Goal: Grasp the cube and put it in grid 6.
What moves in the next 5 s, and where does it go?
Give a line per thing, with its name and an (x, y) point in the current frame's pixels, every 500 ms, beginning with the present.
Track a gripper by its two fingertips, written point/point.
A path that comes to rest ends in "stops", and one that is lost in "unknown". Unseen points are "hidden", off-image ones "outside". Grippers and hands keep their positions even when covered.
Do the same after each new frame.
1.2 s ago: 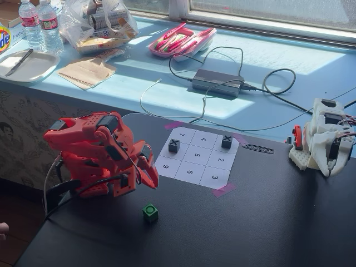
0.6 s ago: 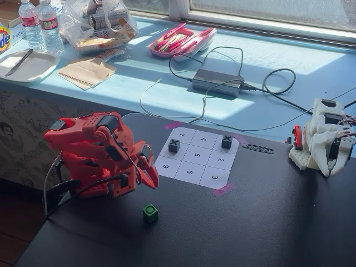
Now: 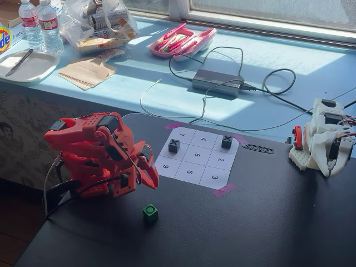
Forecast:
green cube with O mark: (150, 213) (150, 213) (150, 213) (150, 213) (149, 213) (161, 199) (184, 174) (187, 172) (190, 169) (193, 166) (194, 166)
gripper: (146, 191)/(146, 191) (146, 191)/(146, 191) (150, 173)/(165, 176) (145, 202)/(159, 212) (146, 212)/(157, 222) (145, 213)/(150, 217) (185, 173)/(193, 174) (193, 162)/(200, 161) (183, 169)/(190, 167) (191, 166)/(218, 158) (179, 180)/(197, 171)

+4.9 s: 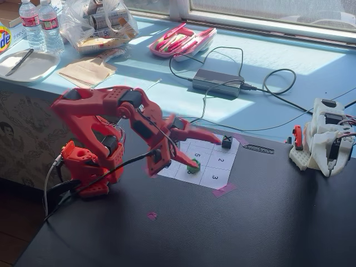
gripper: (197, 167)/(220, 155) (153, 197)/(153, 197) (149, 199)/(149, 199) stops

